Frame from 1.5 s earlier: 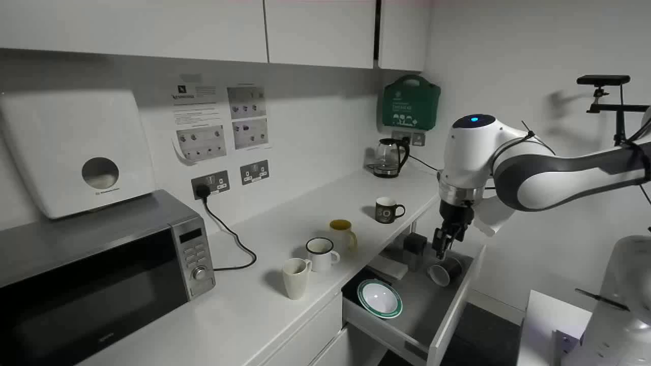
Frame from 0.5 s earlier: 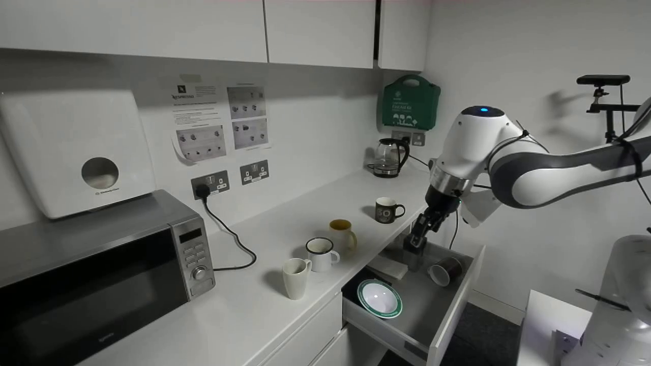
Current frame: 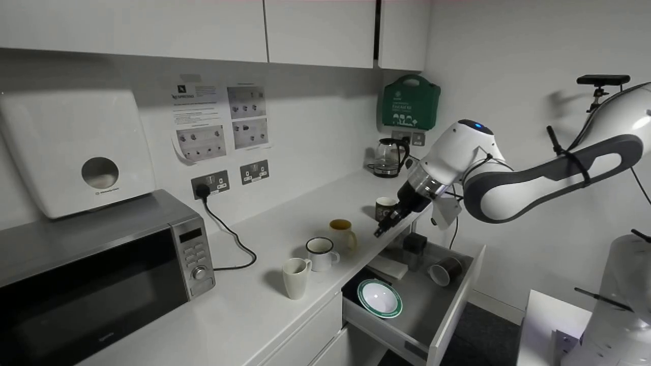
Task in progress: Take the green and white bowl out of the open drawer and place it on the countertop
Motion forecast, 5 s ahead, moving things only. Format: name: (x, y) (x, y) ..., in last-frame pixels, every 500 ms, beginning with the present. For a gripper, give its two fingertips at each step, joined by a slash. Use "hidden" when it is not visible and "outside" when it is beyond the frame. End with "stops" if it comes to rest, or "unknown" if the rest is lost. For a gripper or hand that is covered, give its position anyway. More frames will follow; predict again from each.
gripper: (389, 224)/(375, 235) (373, 249)/(362, 260) (375, 268)/(366, 278) (379, 274)/(371, 282) (384, 290)/(376, 296) (382, 295)/(375, 300) (382, 298)/(375, 301) (382, 299)/(375, 302) (384, 306)/(377, 309) (382, 315)/(374, 318) (383, 309)/(374, 310)

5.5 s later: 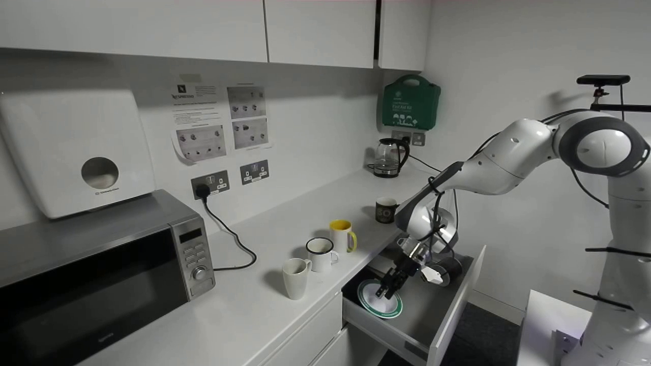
gripper: (387, 298)/(378, 298) (389, 293)/(381, 293) (391, 293)/(384, 293) (392, 296)/(385, 295) (391, 296)/(385, 296) (393, 294)/(387, 294) (400, 287)/(393, 286) (400, 286)/(394, 284) (399, 287)/(393, 285) stops

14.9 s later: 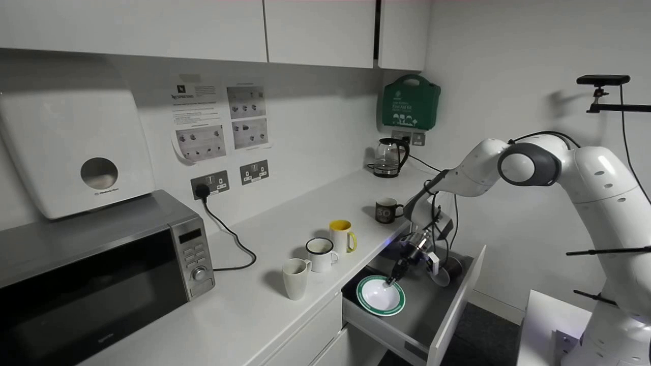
green and white bowl: (380, 296) (385, 294) (390, 289) (395, 284) (404, 278) (408, 266) (405, 254) (400, 247) (394, 242) (389, 238) (387, 235)
gripper: (389, 288)/(388, 287) (392, 288)/(391, 286) (396, 280)/(396, 279) (402, 275)/(401, 274) (411, 270)/(410, 268) (418, 261)/(417, 259) (418, 251)/(416, 249) (413, 244)/(412, 241) (408, 239)/(406, 236) (405, 238)/(403, 235) (403, 237)/(401, 234)

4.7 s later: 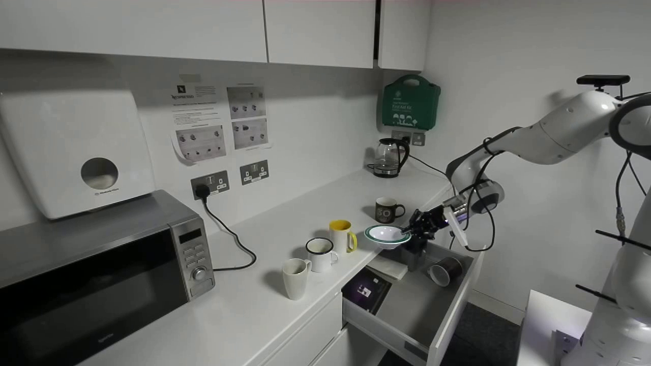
green and white bowl: (388, 237) (386, 235) (385, 233) (384, 229) (381, 223) (378, 218) (376, 216) (374, 216) (371, 217) stops
gripper: (404, 238)/(402, 235) (402, 237)/(400, 234) (401, 235)/(399, 232) (400, 232)/(398, 229) (397, 226)/(395, 223) (393, 220)/(391, 217) (391, 218)/(389, 215) (389, 220)/(388, 217) (387, 219)/(385, 216) stops

